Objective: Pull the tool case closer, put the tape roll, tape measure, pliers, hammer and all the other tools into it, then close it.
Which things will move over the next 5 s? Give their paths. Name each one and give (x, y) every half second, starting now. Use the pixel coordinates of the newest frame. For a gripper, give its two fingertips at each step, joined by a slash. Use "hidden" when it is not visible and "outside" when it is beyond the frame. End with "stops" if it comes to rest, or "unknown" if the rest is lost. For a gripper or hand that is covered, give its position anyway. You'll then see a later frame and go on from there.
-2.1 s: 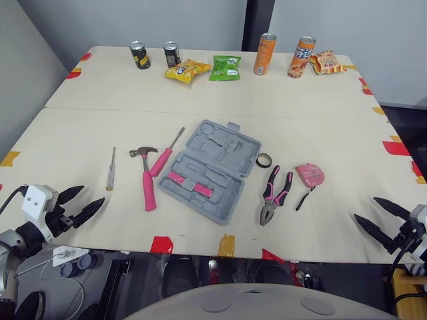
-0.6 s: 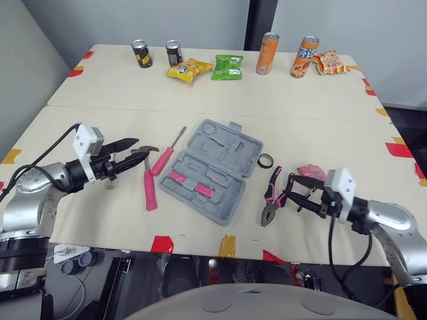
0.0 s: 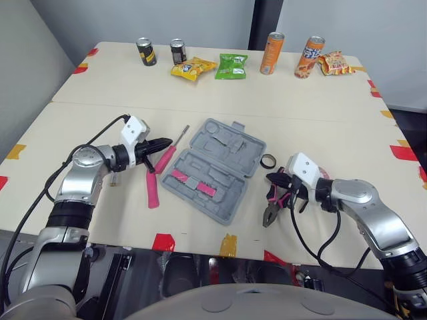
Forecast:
grey tool case: (214, 171) (215, 171) (216, 171) (216, 171) (217, 174) (219, 187) (216, 201) (217, 212) (217, 219) stops
left gripper: (171, 140)/(172, 142) (178, 139)/(179, 141) (185, 140)/(185, 142) (191, 144)/(191, 146) (191, 152)/(192, 154) (188, 173)/(188, 176) (183, 189)/(183, 191) (181, 200)/(181, 202) (181, 207)/(181, 209) stops
right gripper: (267, 175)/(266, 177) (255, 175)/(255, 177) (246, 175)/(246, 177) (246, 175)/(246, 177) (248, 177)/(248, 179) (253, 185)/(252, 187) (252, 197)/(252, 199) (252, 205)/(252, 207) (254, 213)/(254, 215) (254, 216)/(254, 218) (255, 217)/(255, 219)

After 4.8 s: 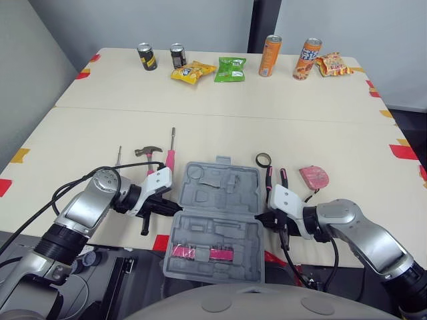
left gripper: (183, 208)/(183, 210) (183, 209)/(183, 211) (178, 210)/(178, 212) (157, 200)/(160, 206) (130, 187)/(139, 198) (104, 175)/(118, 190) (110, 166)/(123, 190) (144, 167)/(148, 202) (145, 170)/(146, 209) (144, 163)/(145, 205) (144, 162)/(144, 203)
right gripper: (254, 216)/(254, 218) (256, 217)/(256, 219) (261, 217)/(261, 219) (286, 206)/(282, 213) (316, 193)/(307, 205) (347, 180)/(332, 198) (334, 158)/(324, 183) (279, 140)/(284, 169) (262, 147)/(273, 173) (255, 154)/(266, 174) (253, 156)/(262, 169)

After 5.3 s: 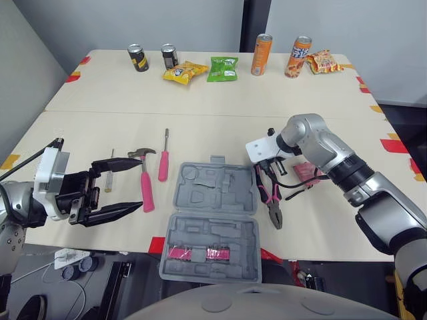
left gripper: (143, 162)/(143, 203) (139, 160)/(143, 198) (128, 163)/(138, 197) (118, 168)/(129, 199) (110, 169)/(122, 199) (109, 168)/(120, 197) (109, 168)/(120, 197) (109, 168)/(120, 198) stops
right gripper: (254, 156)/(260, 165) (252, 150)/(258, 159) (208, 157)/(214, 167) (186, 167)/(192, 177) (183, 169)/(189, 178) (183, 168)/(190, 178) (182, 166)/(192, 181) (184, 163)/(191, 178) (186, 159)/(190, 173) (185, 160)/(187, 176) (183, 167)/(185, 184)

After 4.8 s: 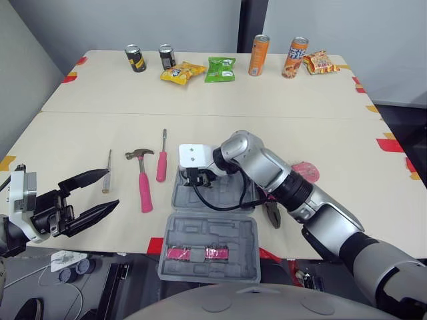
pink tape measure: (306, 173) (306, 173) (306, 173) (306, 173) (306, 173) (306, 173) (306, 174) (306, 174) (306, 174) (309, 175) (312, 178)
left gripper: (109, 171)/(119, 201) (109, 171)/(119, 201) (110, 170)/(120, 201) (111, 169)/(121, 200) (111, 170)/(121, 200) (111, 171)/(121, 201) (111, 168)/(121, 199) (112, 168)/(122, 198) (113, 167)/(123, 197) (107, 165)/(119, 191) (71, 172)/(91, 187)
right gripper: (183, 167)/(184, 185) (183, 168)/(185, 184) (183, 167)/(184, 178) (184, 168)/(185, 178) (183, 167)/(183, 181) (179, 164)/(180, 188) (182, 169)/(180, 179) (185, 167)/(184, 173) (187, 163)/(185, 169) (204, 146)/(202, 153) (307, 153)/(301, 159)

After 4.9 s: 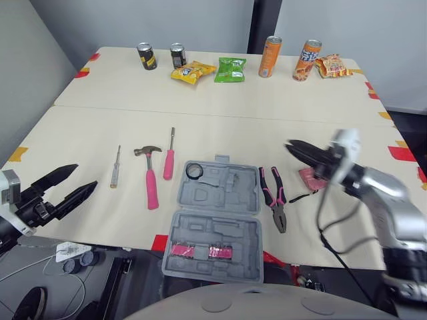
pink tape measure: (313, 179) (310, 177) (309, 177) (309, 177) (310, 177) (309, 177) (305, 200) stops
left gripper: (78, 165)/(97, 181) (50, 194)/(73, 203) (61, 193)/(81, 207) (110, 183)/(118, 213) (160, 174)/(155, 219) (171, 172)/(163, 222) (169, 175)/(160, 227) (168, 174)/(159, 225) (167, 172)/(158, 222) (166, 170)/(158, 218) (166, 169)/(158, 217)
right gripper: (288, 140)/(284, 145) (367, 194)/(351, 200) (369, 195)/(348, 204) (348, 192)/(330, 198) (328, 189)/(313, 192) (312, 192)/(310, 193) (301, 215)/(299, 217) (299, 217)/(282, 231) (319, 220)/(302, 237) (339, 222)/(321, 243) (334, 201)/(322, 227)

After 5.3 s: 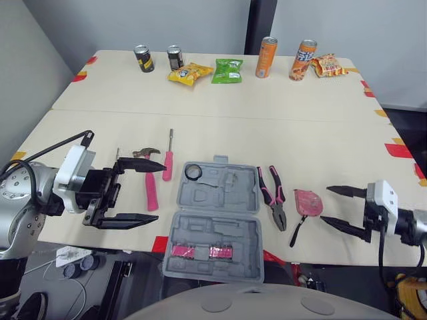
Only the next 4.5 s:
pink tape measure: (308, 203) (309, 203) (309, 203) (309, 203) (310, 203) (308, 198) (307, 192) (292, 185) (264, 177) (253, 175)
left gripper: (167, 168)/(159, 217) (172, 172)/(161, 223) (173, 173)/(161, 225) (173, 172)/(161, 224) (173, 171)/(161, 223) (171, 171)/(160, 222) (170, 171)/(159, 222) (165, 170)/(156, 219) (158, 166)/(153, 212) (156, 162)/(152, 207)
right gripper: (326, 188)/(320, 217) (317, 183)/(317, 214) (314, 182)/(316, 213) (312, 184)/(315, 216) (304, 187)/(309, 220) (304, 183)/(308, 214) (303, 179)/(308, 208) (289, 171)/(293, 198) (262, 166)/(264, 189) (251, 166)/(254, 187)

